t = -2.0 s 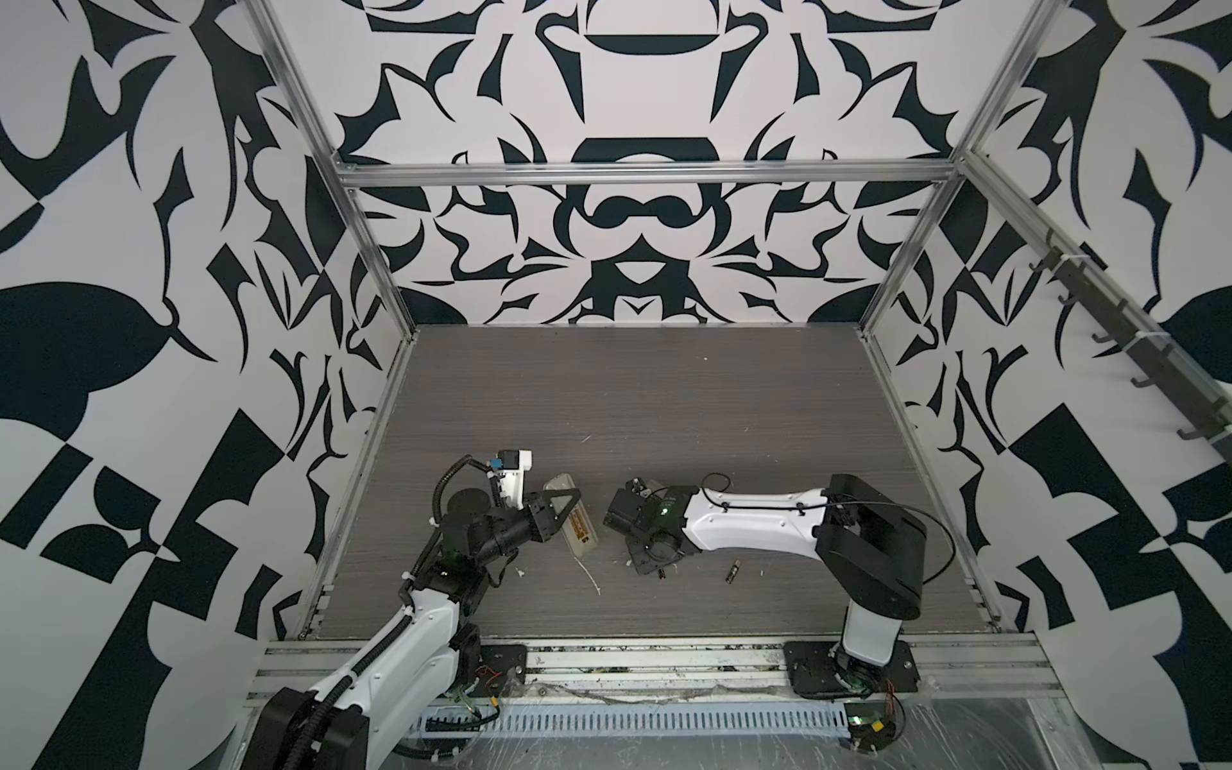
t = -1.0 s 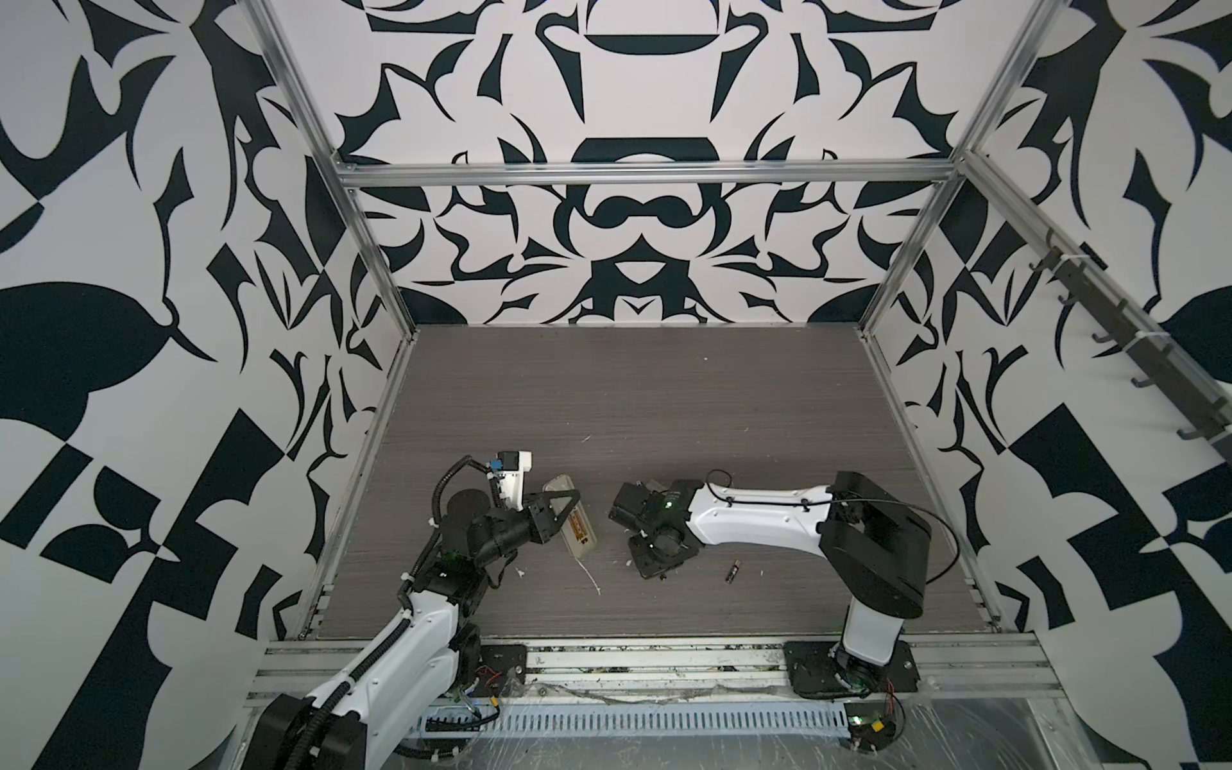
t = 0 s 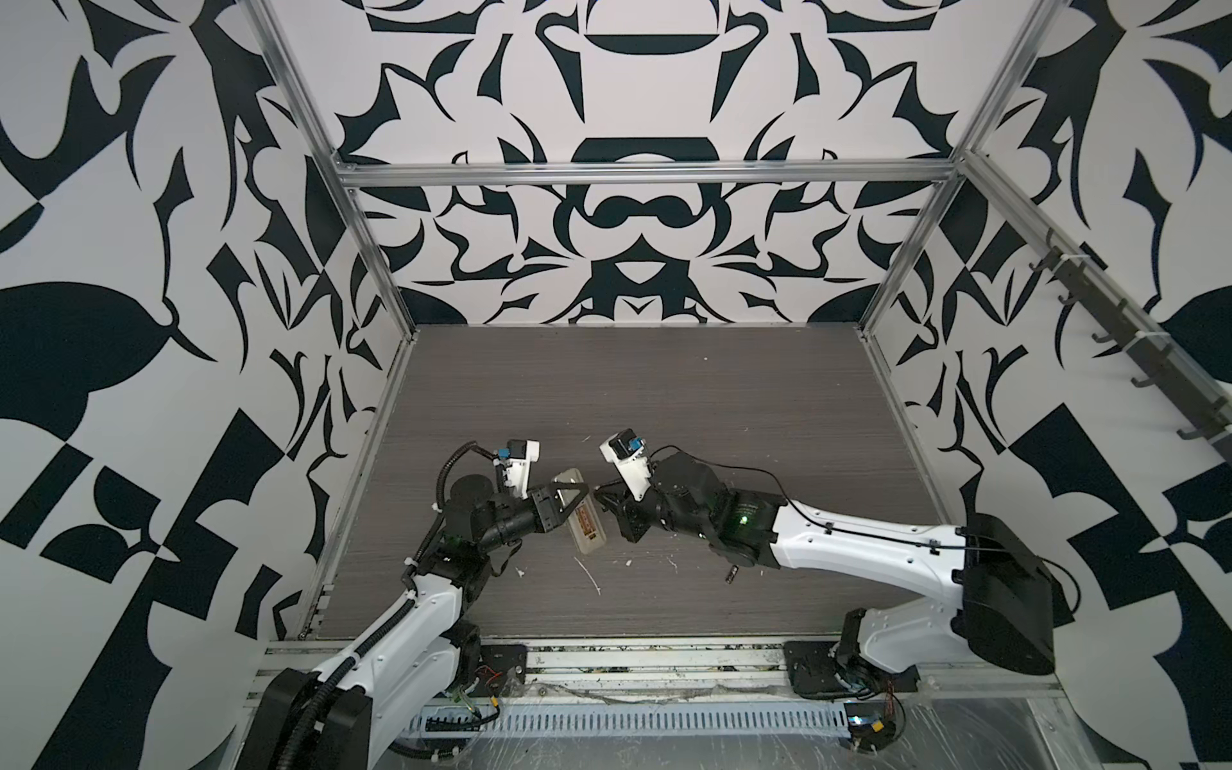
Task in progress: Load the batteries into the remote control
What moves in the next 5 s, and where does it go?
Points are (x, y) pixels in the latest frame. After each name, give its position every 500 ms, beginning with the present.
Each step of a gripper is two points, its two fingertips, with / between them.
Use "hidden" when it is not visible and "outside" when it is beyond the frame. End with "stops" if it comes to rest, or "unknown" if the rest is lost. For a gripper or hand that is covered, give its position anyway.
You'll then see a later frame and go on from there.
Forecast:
small dark battery: (597, 499) (593, 504) (590, 506) (588, 508) (587, 508) (587, 508) (587, 508) (586, 511) (588, 515) (593, 522) (594, 525)
robot's right gripper: (595, 494)/(598, 491) (588, 504)/(591, 501) (589, 496)/(592, 493) (584, 501)/(587, 498) (584, 501)/(586, 498) (583, 501)/(587, 496) (582, 500)/(590, 493) (573, 497)/(588, 478) (594, 504)/(599, 479) (595, 525)/(596, 499) (599, 520)/(598, 501)

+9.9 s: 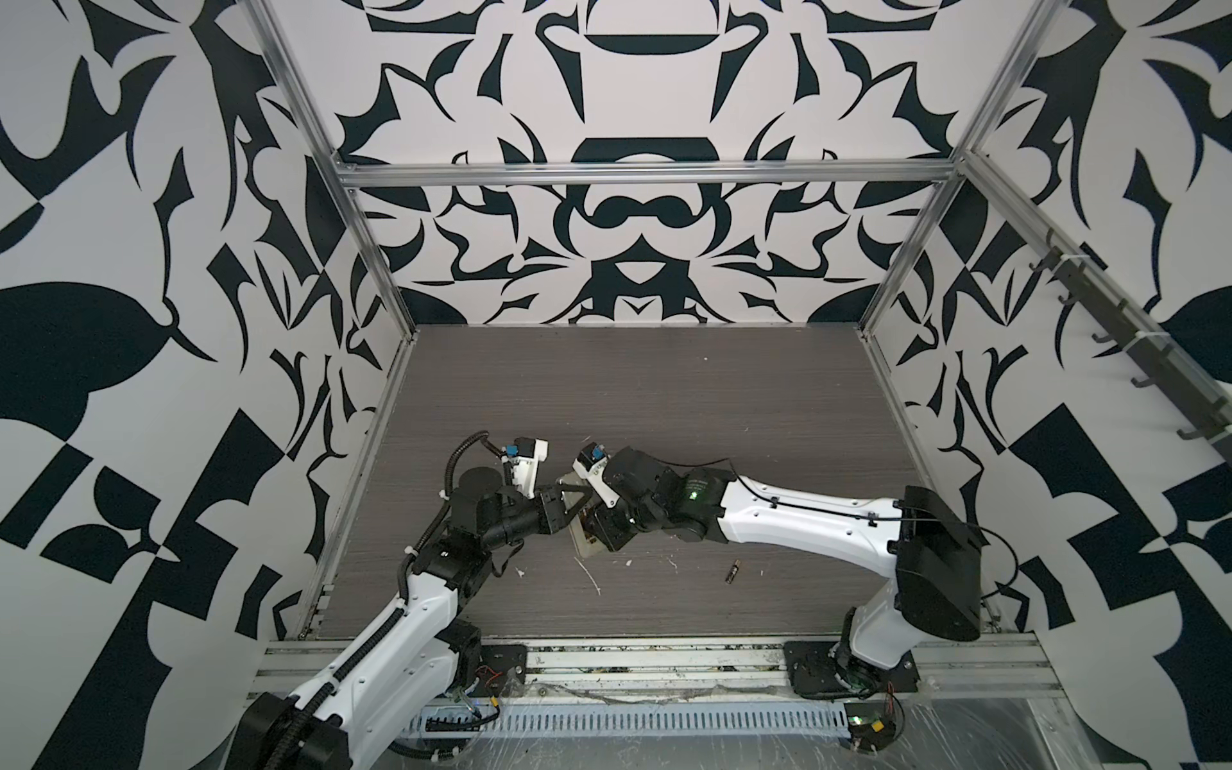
robot's right gripper: (585, 524)/(597, 515) (581, 525)/(596, 513) (626, 516)/(652, 497) (737, 565)/(769, 566) (719, 571)/(743, 572) (724, 569)/(732, 569) (714, 563)/(719, 562) (663, 529)/(665, 525) (674, 551)/(674, 546) (673, 567)/(673, 562) (668, 574)/(668, 546)

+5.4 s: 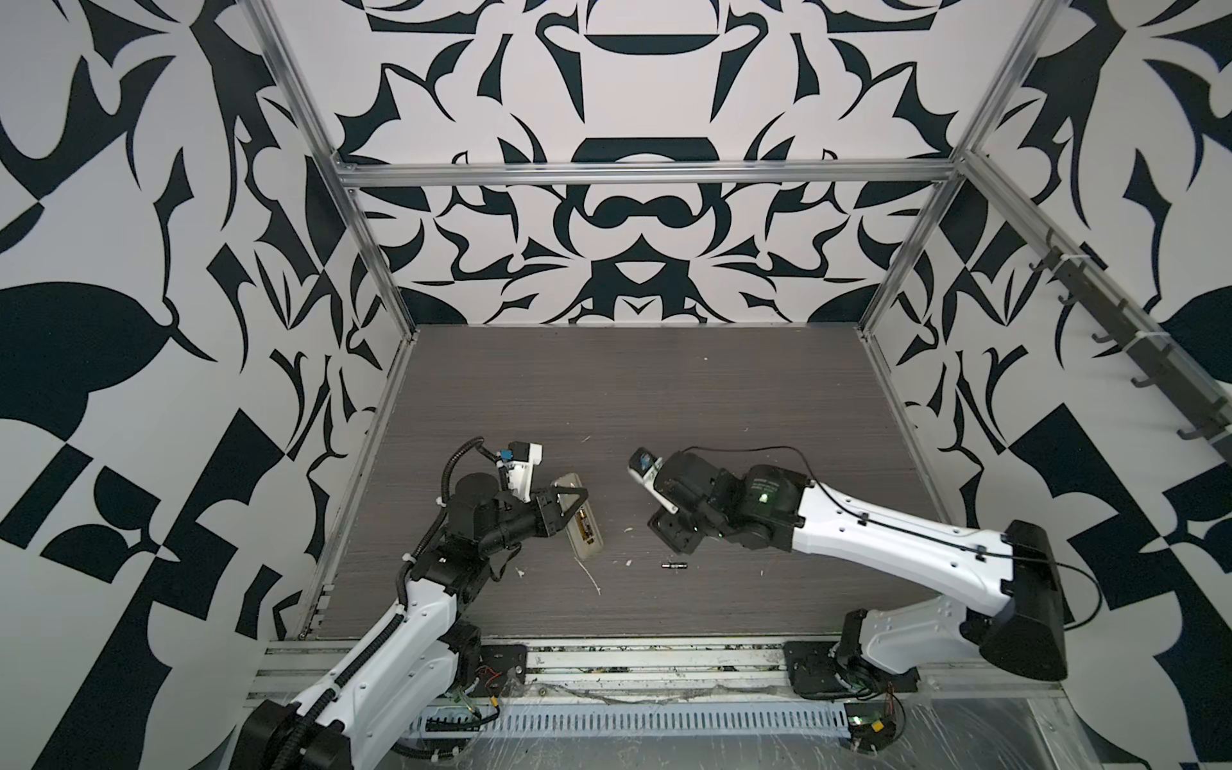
robot's right gripper: (655, 523)/(679, 493) (655, 538)/(690, 547) (673, 565)/(698, 582) (669, 559)/(690, 577) (673, 561)/(692, 577) (670, 558)/(688, 573) (677, 566)/(684, 571) (677, 568)/(682, 569) (675, 557)/(680, 555) (670, 570)/(674, 567) (669, 572)/(673, 570)

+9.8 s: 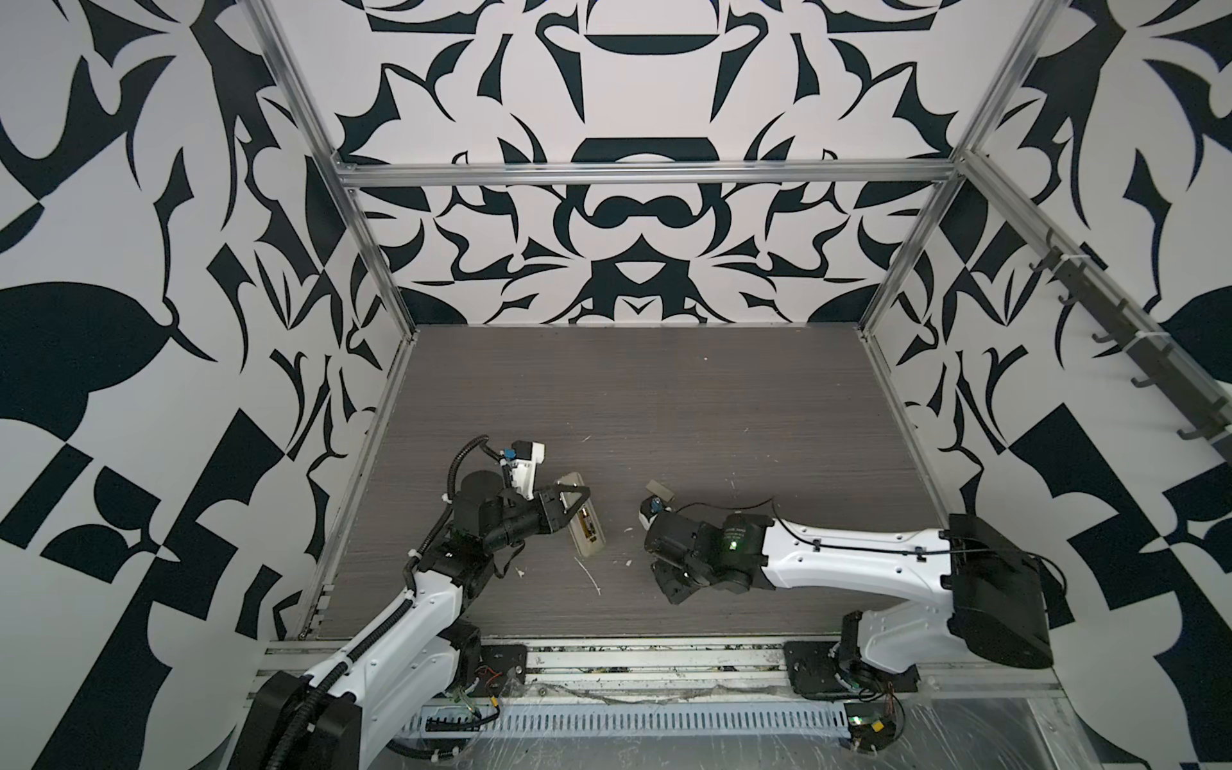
robot's right gripper: (664, 573)/(668, 570) (637, 550)/(641, 547) (599, 532)/(603, 529) (601, 531)/(605, 529) (596, 530)/(600, 527) (595, 528)/(599, 526) (593, 526)/(602, 520) (589, 526)/(602, 518) (588, 525)/(605, 515) (577, 514)/(596, 502) (604, 495)/(624, 477)

